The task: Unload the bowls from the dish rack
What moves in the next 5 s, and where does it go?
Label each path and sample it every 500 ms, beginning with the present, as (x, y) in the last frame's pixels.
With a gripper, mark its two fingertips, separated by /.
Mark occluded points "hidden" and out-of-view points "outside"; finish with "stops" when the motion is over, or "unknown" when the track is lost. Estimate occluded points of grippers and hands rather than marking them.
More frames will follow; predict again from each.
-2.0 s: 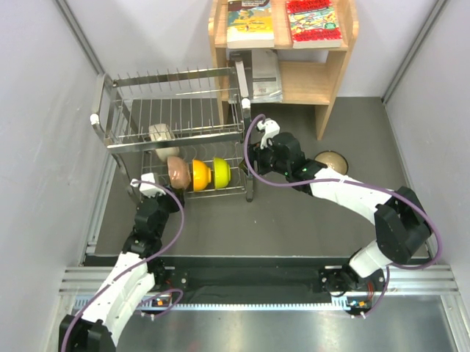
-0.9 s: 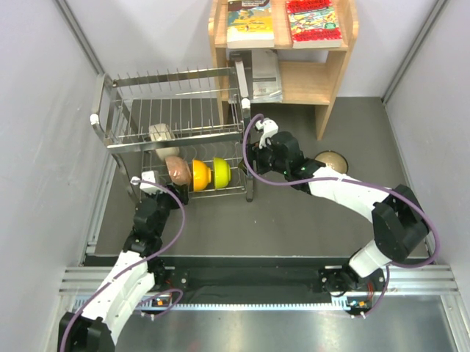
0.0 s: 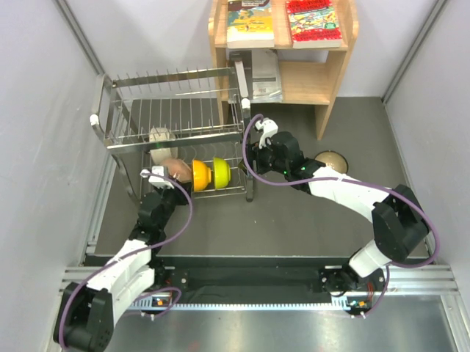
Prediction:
pinkish-brown bowl: (176, 172) (168, 177) (170, 176) (171, 175) (172, 176) (179, 177) (192, 176) (196, 183) hidden hidden (265, 210)
metal dish rack: (179, 132) (180, 132) (183, 133) (186, 133) (187, 133) (183, 131) (186, 133) stops
robot's left gripper: (188, 181)/(192, 181) (180, 180)/(181, 180) (184, 175)/(185, 175) (189, 177)/(190, 177) (190, 181)/(191, 181) (197, 184)/(198, 184) (214, 185)/(215, 185) (218, 191)/(218, 191) (222, 209)/(223, 209) (248, 217)/(249, 217) (275, 226)/(276, 226)
robot's right gripper: (240, 164)/(255, 157) (240, 164)/(255, 157) (240, 164)/(256, 158) (249, 162)/(266, 156) (247, 160)/(264, 154) (242, 160)/(258, 154) (245, 163)/(264, 156) (253, 158)/(274, 152) (249, 158)/(269, 152) (257, 159)/(278, 153) (284, 154)/(308, 150)

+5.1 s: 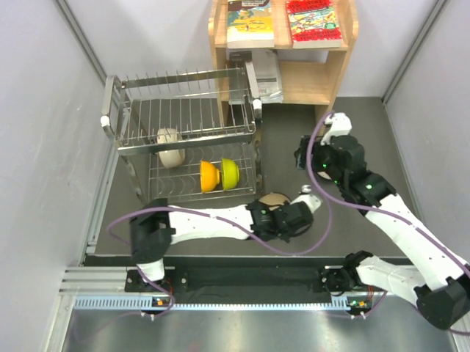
pinkish-brown bowl: (274, 210) (289, 211) (293, 213) (293, 213) (293, 213) (293, 213) (293, 212) (293, 202) (302, 176) (328, 161) (332, 157)
robot's left gripper: (288, 227)/(288, 227) (301, 227)/(302, 228) (290, 211)/(301, 222) (251, 187)/(268, 196) (243, 192)/(260, 198) (246, 195)/(263, 202) (244, 195)/(261, 202) (236, 195)/(254, 200) (229, 196)/(247, 201) (217, 195)/(235, 199) (219, 196)/(237, 201)
robot's right gripper: (297, 152)/(321, 150) (315, 154)/(341, 155) (322, 154)/(348, 156) (309, 179)/(333, 180) (301, 201)/(322, 203) (300, 204)/(319, 207) (307, 206)/(311, 207) (312, 204)/(313, 204) (322, 173)/(322, 173) (345, 166)/(346, 167) (352, 163)/(352, 163)

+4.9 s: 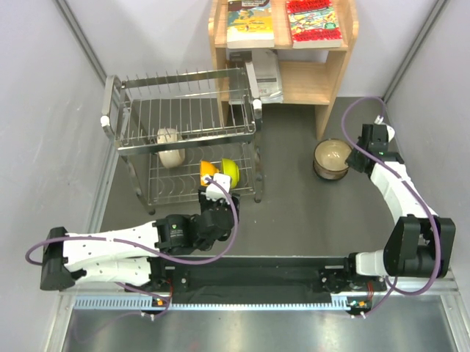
robot's left gripper: (219, 196)/(237, 201) (220, 196)/(238, 201) (218, 196)/(236, 201) (215, 195)/(233, 200) (209, 196)/(228, 198) (187, 190)/(210, 185) (186, 181)/(210, 180) (185, 193)/(207, 190) (187, 188)/(208, 184) (194, 182)/(214, 182) (204, 181)/(210, 182)
robot's right gripper: (351, 163)/(352, 163) (350, 167)/(350, 167) (347, 162)/(351, 165) (341, 165)/(347, 169) (343, 159)/(354, 166) (347, 153)/(365, 163) (349, 155)/(368, 164) (347, 156)/(367, 165) (345, 158)/(364, 166) stops

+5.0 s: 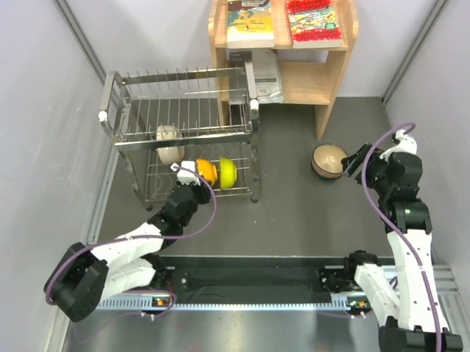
orange bowl: (206, 174) (206, 174) (206, 173) (195, 172) (184, 175) (181, 176) stops
robot's left gripper: (204, 181)/(210, 182) (204, 181)/(210, 182) (204, 179)/(210, 179) (201, 172)/(205, 172) (200, 165)/(206, 165) (192, 170)/(205, 169) (196, 174)/(203, 173) (198, 174)/(199, 174) (189, 174)/(204, 172) (192, 179)/(204, 178) (195, 177)/(197, 177)

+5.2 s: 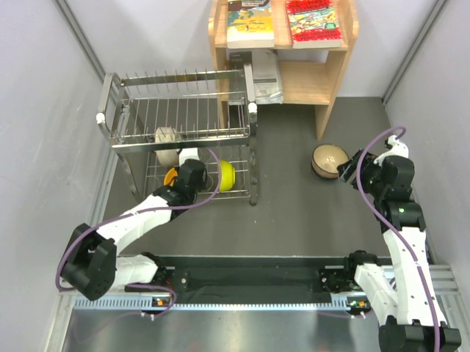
orange bowl: (179, 179) (181, 184) (194, 190) (222, 204) (258, 212) (277, 213) (280, 214) (281, 214) (281, 214) (280, 211) (280, 198)
robot's left gripper: (195, 177)/(197, 177) (193, 182)/(194, 182) (217, 187)/(219, 188) (241, 213)/(242, 214) (278, 222)/(279, 223) (290, 217)/(297, 224) (276, 189)/(293, 200) (233, 176)/(253, 182) (227, 179)/(247, 185) (224, 182)/(244, 187) (223, 182)/(243, 187)
robot's right gripper: (340, 167)/(359, 175) (339, 167)/(359, 175) (339, 168)/(358, 176) (337, 168)/(357, 176) (337, 169)/(356, 176) (337, 169)/(356, 177) (321, 173)/(342, 176) (291, 201)/(310, 200) (284, 207)/(300, 205) (290, 207)/(293, 206) (294, 196)/(295, 196)

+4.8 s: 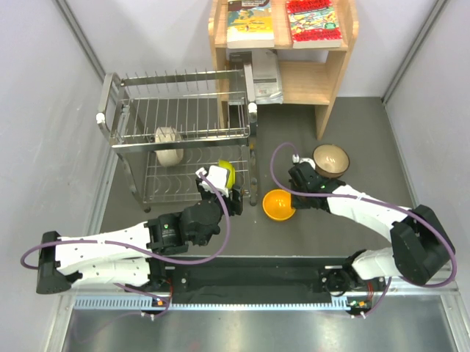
orange bowl: (279, 205) (281, 182) (282, 171) stops
lime green bowl: (226, 175) (226, 175) (226, 175) (226, 175) (226, 175) (226, 175) (226, 175) (227, 175) (225, 175) (218, 174) (213, 176)
robot's left gripper: (223, 182)/(243, 187) (221, 183)/(241, 188) (219, 184)/(239, 189) (217, 188)/(239, 193) (201, 191)/(225, 192) (205, 180)/(227, 181) (214, 179)/(235, 181) (226, 185)/(236, 188) (231, 185)/(234, 186) (227, 176)/(228, 176) (220, 187)/(220, 187)
robot's right gripper: (294, 203)/(294, 203) (295, 180)/(296, 180) (293, 171)/(299, 171) (286, 165)/(304, 166) (301, 148)/(322, 150) (306, 161)/(328, 162) (307, 167)/(328, 169) (305, 172)/(327, 174) (303, 173)/(323, 175) (302, 175)/(323, 178) (302, 178)/(322, 181)

